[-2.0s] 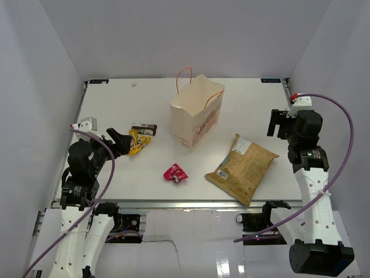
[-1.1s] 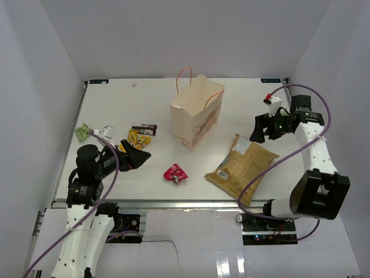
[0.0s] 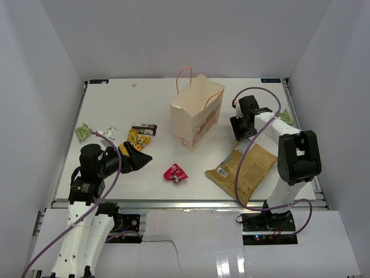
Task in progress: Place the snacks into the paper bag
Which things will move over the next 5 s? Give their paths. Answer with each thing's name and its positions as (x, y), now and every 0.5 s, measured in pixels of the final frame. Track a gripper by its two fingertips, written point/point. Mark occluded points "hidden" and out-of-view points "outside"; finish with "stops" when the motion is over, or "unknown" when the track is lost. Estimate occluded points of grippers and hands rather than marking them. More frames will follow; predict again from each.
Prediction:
large brown snack pouch: (243, 169) (246, 165) (255, 121) (250, 52) (221, 39) (206, 57) (209, 76) (203, 99) (200, 112) stops
robot's left gripper: (139, 159)/(151, 157) (138, 159)/(151, 156) (138, 158)/(150, 155) (138, 158)/(150, 155) (138, 157)/(150, 154) (138, 156)/(150, 154) (138, 156)/(150, 153) (138, 156)/(150, 153) (135, 159)/(149, 154) (154, 179)/(169, 174) (167, 174)/(172, 172)
robot's right gripper: (238, 140)/(246, 137) (242, 131)/(243, 131) (252, 92)/(253, 92) (253, 20)/(253, 20) (223, 5)/(223, 5) (211, 19)/(211, 19) (210, 43)/(210, 43) (199, 61)/(199, 61) (193, 87)/(206, 64) (230, 139)/(240, 125) (234, 153)/(244, 139)

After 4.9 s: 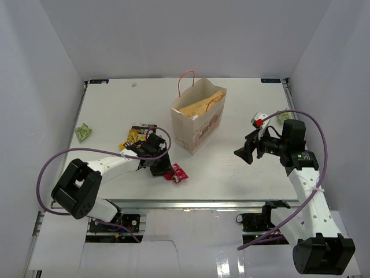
red snack packet: (176, 174) (178, 152) (181, 104) (193, 91) (191, 98) stops
small green snack packet: (285, 117) (285, 117) (285, 117) (285, 117) hidden (285, 117) (283, 118) (273, 98) (226, 71) (207, 78) (206, 87)
robot's left gripper: (165, 174)/(173, 171) (171, 160)/(171, 160) (172, 97)/(172, 97) (180, 91)/(193, 91) (156, 104)/(174, 105) (132, 154)/(148, 149) (136, 157)/(152, 150) (136, 159)/(151, 153) (136, 163)/(152, 155) (133, 166)/(149, 157) (133, 167)/(149, 157)
robot's right gripper: (234, 151)/(245, 137) (235, 153)/(245, 139) (242, 145)/(256, 134) (248, 138)/(265, 131) (271, 121)/(290, 122) (276, 116)/(294, 113) (280, 119)/(283, 118) (271, 108)/(272, 107) (225, 74)/(225, 73) (207, 81)/(208, 81) (208, 83)/(210, 82)

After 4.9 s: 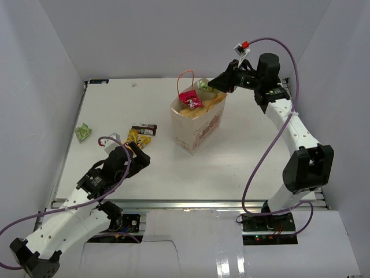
yellow M&M's packet: (138, 145) (138, 145) (138, 145) (138, 145) (139, 135) (152, 98) (196, 84) (198, 88) stops
robot's left gripper: (132, 166)/(148, 157) (133, 166)/(150, 156) (126, 157)/(139, 143) (134, 158)/(140, 144) (135, 148)/(137, 144) (147, 103)/(150, 102) (188, 86)/(192, 85) (190, 80)/(203, 78) (125, 115)/(137, 105) (125, 129)/(139, 125) (122, 137)/(136, 139)
robot's right gripper: (208, 83)/(210, 82) (208, 84)/(211, 82) (236, 99)/(239, 97) (241, 117)/(244, 116) (241, 122)/(245, 120) (243, 122)/(246, 120) (244, 124)/(247, 122) (246, 124)/(249, 122) (247, 128)/(250, 126) stops

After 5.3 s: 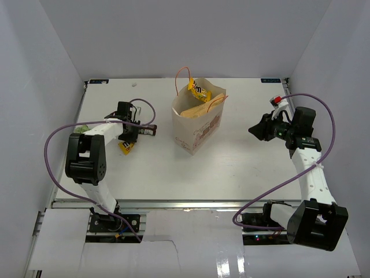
yellow M&M's packet: (128, 142) (139, 123) (187, 91) (199, 99) stops
brown and purple candy packet: (143, 129) (143, 129) (143, 129) (143, 129) (143, 129) (143, 129) (143, 129) (147, 137) (150, 156) (149, 159) (148, 160)
robot's left gripper: (128, 140)/(135, 141) (137, 118)/(137, 118) (190, 87)/(192, 88) (185, 89)/(200, 92) (129, 124)/(141, 110) (138, 130)/(142, 115) (143, 131)/(144, 128) (145, 135)/(145, 134) (152, 155)/(152, 155) (150, 159)/(150, 159) (149, 159)/(150, 159)
robot's right gripper: (249, 129)/(253, 128) (250, 129)/(254, 127) (251, 129)/(254, 128) (251, 128)/(255, 127) (252, 130)/(255, 128) (251, 130)/(255, 128) (252, 130)/(256, 128) (233, 135)/(237, 121) (178, 166)/(180, 147) (140, 148)/(150, 135) (139, 151)/(146, 145)

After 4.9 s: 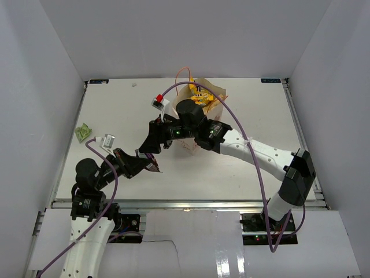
brown and purple candy packet: (149, 160) (148, 160) (147, 147) (177, 81) (187, 106) (185, 109) stops
small green snack packet: (83, 133) (83, 133) (83, 133) (83, 133) (83, 133) hidden (83, 133) (83, 133) (103, 133) (141, 132) (141, 140)
robot's left gripper: (150, 159)/(150, 159) (149, 159)/(150, 159) (141, 154)/(150, 157) (127, 146)/(141, 147) (120, 147)/(136, 139) (97, 140)/(108, 125) (79, 138)/(87, 122) (79, 137)/(89, 127) (98, 133)/(101, 130) (143, 128)/(145, 126) (142, 137)/(143, 135)
robot's right gripper: (139, 150)/(146, 143) (138, 151)/(140, 149) (138, 138)/(138, 138) (173, 69)/(173, 68) (182, 90)/(186, 83) (210, 88)/(222, 69) (228, 122)/(239, 109) (228, 121)/(239, 109) (226, 125)/(235, 110) (194, 151)/(194, 127) (144, 162)/(148, 138)

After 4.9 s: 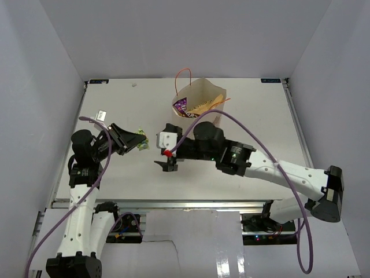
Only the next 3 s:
small green snack packet: (142, 140) (139, 140) hidden (169, 89) (197, 81) (196, 104) (200, 105)
robot's left gripper: (144, 138)/(145, 136) (140, 138)/(140, 135) (140, 142)/(140, 132) (119, 132)/(127, 120) (116, 141)/(128, 131) (116, 142)/(130, 134) (110, 140)/(127, 136)
robot's right gripper: (154, 160)/(156, 135) (140, 150)/(150, 129) (138, 146)/(140, 140) (163, 102)/(167, 96) (198, 87)/(203, 80) (203, 88)/(218, 71) (249, 122)/(269, 116)

